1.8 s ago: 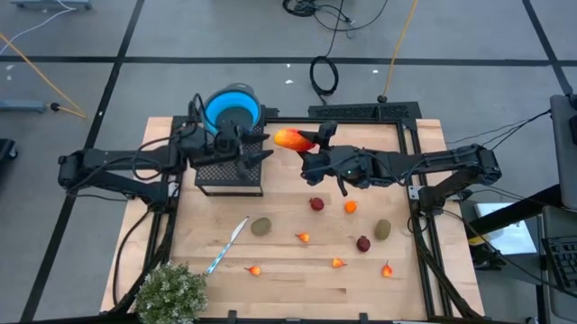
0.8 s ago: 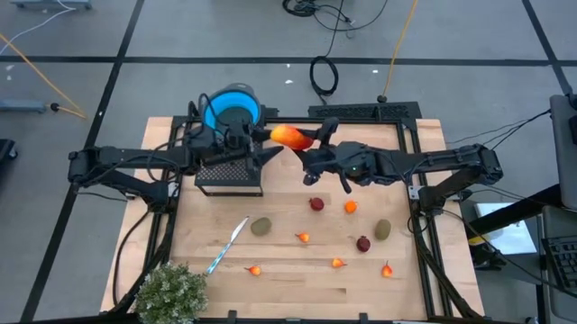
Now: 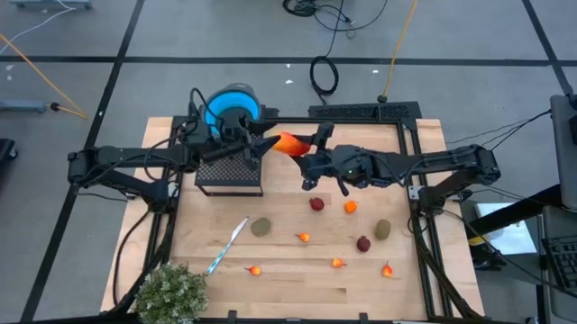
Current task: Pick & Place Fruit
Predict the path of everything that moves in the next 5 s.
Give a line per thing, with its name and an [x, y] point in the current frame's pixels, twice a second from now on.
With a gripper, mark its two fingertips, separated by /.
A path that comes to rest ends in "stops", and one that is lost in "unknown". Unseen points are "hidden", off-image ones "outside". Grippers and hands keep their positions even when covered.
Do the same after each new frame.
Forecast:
red-orange mango: [290, 144] [290, 141] [290, 139] [288, 135] [279, 122] [265, 110] [257, 107] [248, 102] [242, 101] [238, 103] [235, 106]
robot's left gripper: [278, 125]/[281, 138] [280, 130]/[282, 144] [284, 130]/[285, 144] [284, 133]/[285, 141] [274, 117]/[277, 124] [253, 103]/[258, 108] [248, 102]/[253, 106] [241, 98]/[246, 100] [226, 96]/[233, 96] [228, 95]/[236, 93] [230, 95]/[238, 93]
robot's right gripper: [290, 151]/[294, 136] [291, 148]/[296, 133] [291, 148]/[296, 133] [292, 150]/[297, 133] [301, 154]/[307, 135] [311, 151]/[315, 141] [318, 159]/[318, 159] [341, 163]/[341, 163] [347, 166]/[347, 166] stops

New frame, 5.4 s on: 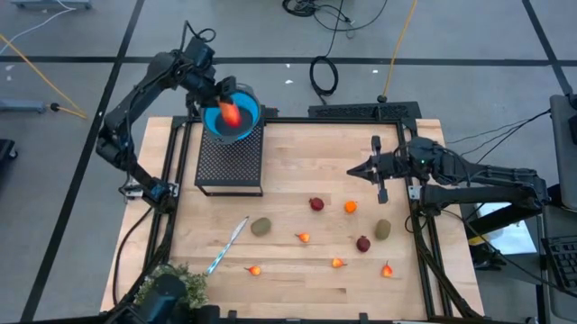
red-orange mango: [229, 112] [231, 112] [232, 112] [235, 111] [237, 111] stops
robot's left gripper: [223, 106]/[232, 104] [226, 108]/[234, 104] [226, 108]/[234, 104] [227, 104]/[235, 99] [230, 107]/[238, 102] [230, 107]/[239, 102] stops
robot's right gripper: [347, 172]/[347, 172] [354, 171]/[354, 171] [363, 173]/[363, 173] stops

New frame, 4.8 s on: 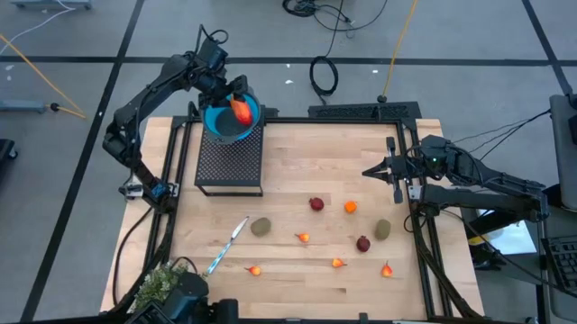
red-orange mango: [241, 111] [241, 112] [233, 120] stops
robot's left gripper: [233, 105]/[244, 101] [230, 106]/[246, 100] [227, 102]/[245, 98] [237, 117]/[253, 125] [250, 144]/[259, 162] [255, 158]/[268, 176] [265, 190]/[282, 206] [253, 216]/[273, 229] [255, 219]/[271, 237] [246, 216]/[261, 235] [247, 220]/[260, 238]
robot's right gripper: [363, 174]/[363, 174] [363, 174]/[363, 174] [363, 173]/[363, 173] [363, 173]/[363, 173] [366, 175]/[366, 175] [373, 176]/[373, 176] [368, 181]/[368, 181] stops

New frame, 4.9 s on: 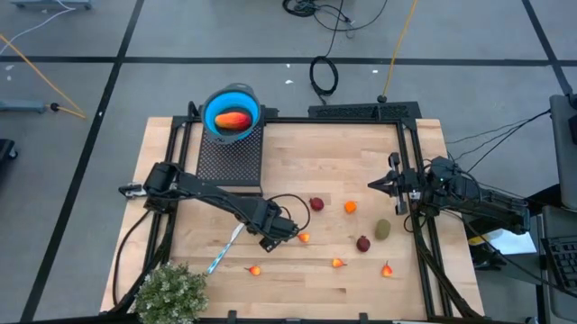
brown kiwi: hidden hidden hidden hidden [270, 229] [295, 229] [288, 252] [263, 264] [266, 223] [269, 183] hidden
robot's left gripper: [247, 219]/[261, 238] [252, 221]/[264, 238] [256, 224]/[264, 232] [256, 226]/[262, 234] [266, 227]/[272, 236] [298, 224]/[297, 237] [288, 248]/[276, 265] [268, 263]/[253, 279] [294, 210]/[298, 219] [264, 181]/[272, 186] [257, 144]/[265, 149]

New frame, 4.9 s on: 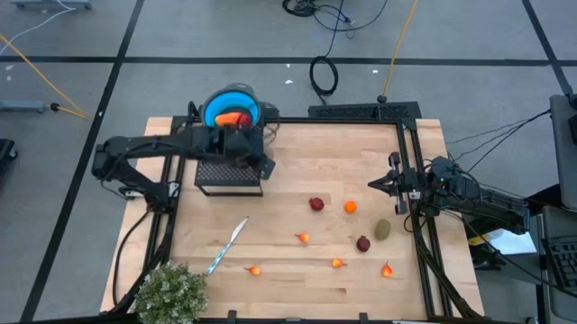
brown kiwi: hidden [244, 102] [239, 96] [234, 102] [234, 105] [234, 108] [233, 110] hidden [233, 111] stops
robot's left gripper: [259, 154]/[268, 159] [242, 105]/[251, 111] [233, 93]/[240, 101] [230, 100]/[236, 109] [228, 99]/[234, 108] [228, 98]/[233, 108] [224, 91]/[232, 108] [237, 95]/[245, 109] [261, 130]/[265, 138] [269, 163]/[269, 163] [279, 183]/[279, 184]

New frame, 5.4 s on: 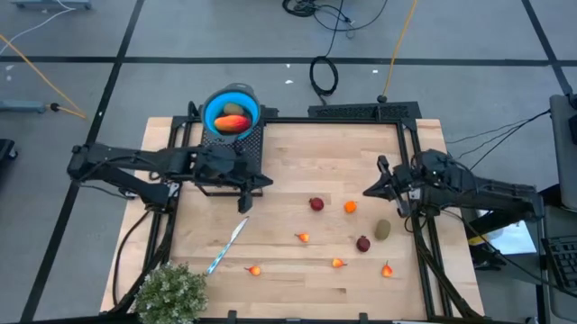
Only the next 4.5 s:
robot's left gripper: [273, 183]/[273, 183] [249, 185]/[249, 185] [234, 186]/[234, 187] [226, 192]/[226, 192] stops
robot's right gripper: [363, 194]/[363, 194] [355, 198]/[355, 198] [352, 216]/[352, 216] [361, 229]/[361, 229] [371, 231]/[371, 231] [380, 231]/[379, 229] [390, 232]/[384, 225] [396, 227]/[386, 218] [397, 226]/[385, 216] [392, 231]/[380, 221]

